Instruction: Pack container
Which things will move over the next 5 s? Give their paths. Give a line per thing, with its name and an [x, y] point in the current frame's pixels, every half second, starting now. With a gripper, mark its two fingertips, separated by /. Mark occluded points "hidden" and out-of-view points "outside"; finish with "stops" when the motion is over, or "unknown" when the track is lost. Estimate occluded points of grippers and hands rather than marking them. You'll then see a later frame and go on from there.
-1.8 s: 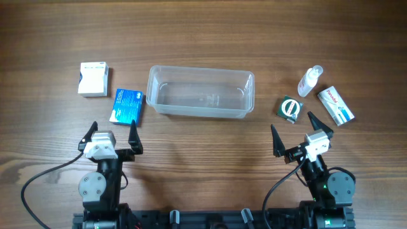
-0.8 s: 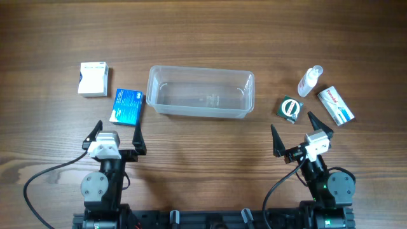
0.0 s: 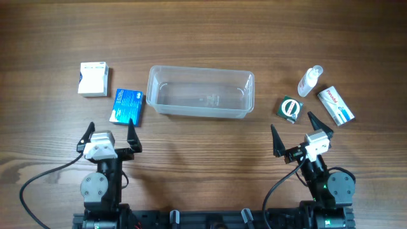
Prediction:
robot's left gripper: [94, 123]/[129, 119] [97, 117]/[133, 117] [69, 70]/[115, 72] [64, 50]/[101, 51] [70, 65]/[100, 63] [72, 67]/[102, 65] [68, 67]/[98, 63] [76, 76]/[105, 73] [81, 79]/[109, 76] [86, 81]/[108, 78] [84, 80]/[101, 78]

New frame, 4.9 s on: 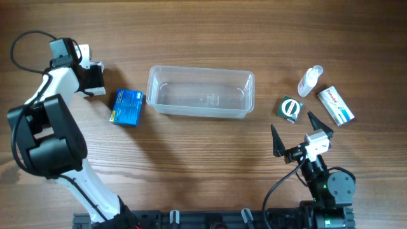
white medicine box: [91, 78] [122, 77] [153, 76] [164, 86] [169, 90] stops
robot's left gripper: [86, 80]/[102, 78] [91, 67]/[109, 65] [143, 71]/[163, 72] [154, 85]/[175, 84] [159, 83]/[178, 82] [170, 89]/[170, 89] [171, 94]/[171, 94] [171, 86]/[171, 86] [104, 83]/[112, 81] [101, 87]/[132, 88] [117, 98]/[143, 103]

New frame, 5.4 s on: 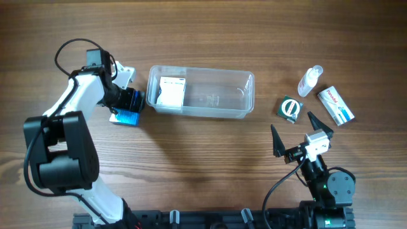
blue medicine box: [127, 107] [127, 107] [123, 104] [121, 67] [184, 70] [200, 84] [199, 90] [198, 95] [197, 98] stops
robot's left gripper: [118, 101]/[144, 106] [122, 102]/[140, 105] [118, 96]/[136, 100] [111, 62]/[134, 61] [176, 61]/[198, 65] [194, 75]/[214, 80] [193, 80]/[213, 84] [192, 88]/[211, 92] [187, 90]/[210, 94] [196, 89]/[200, 90] [121, 69]/[148, 64]

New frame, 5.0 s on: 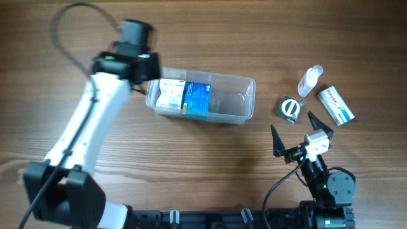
robot's left gripper: [132, 69]/[153, 66] [44, 90]/[74, 71] stops
robot's right gripper: [273, 126]/[307, 113] [273, 126]/[307, 113] [273, 126]/[307, 113] [273, 128]/[305, 117] [283, 108]/[316, 110] [275, 102]/[304, 108] [279, 104]/[307, 114] [283, 103]/[302, 111] stops

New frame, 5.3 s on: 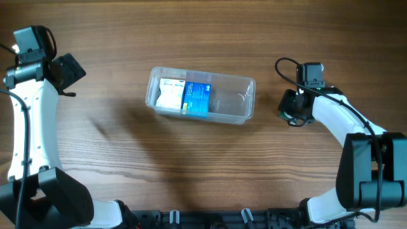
small green box: [291, 112] [293, 116] [283, 116] [254, 107] [226, 99] [224, 101] [223, 101] [222, 102] stops
robot's right gripper: [284, 106]/[300, 113] [283, 112]/[299, 119] [285, 112]/[302, 119] [249, 77]/[269, 79] [216, 95]/[234, 94] [216, 95]/[234, 95] [215, 94]/[233, 95] [214, 98]/[231, 98] [213, 99]/[230, 99] stops

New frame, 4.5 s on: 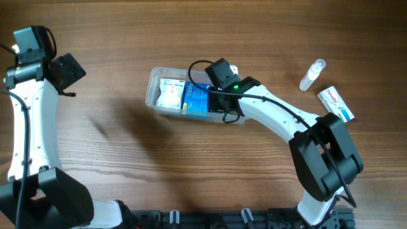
white Panadol box: [336, 106] [336, 106] [336, 106] [336, 106] [336, 106] [336, 106] [335, 107] [334, 107] [334, 106] [345, 96] [344, 70]
robot's right gripper: [212, 100]/[230, 100] [211, 100]/[231, 99] [288, 63]/[319, 73] [335, 96]/[372, 106] [319, 101]/[353, 96] [319, 111]/[348, 104] [317, 111]/[346, 110] [317, 110]/[343, 114] [324, 109]/[338, 111] [334, 101]/[347, 103] [349, 76]/[364, 77]

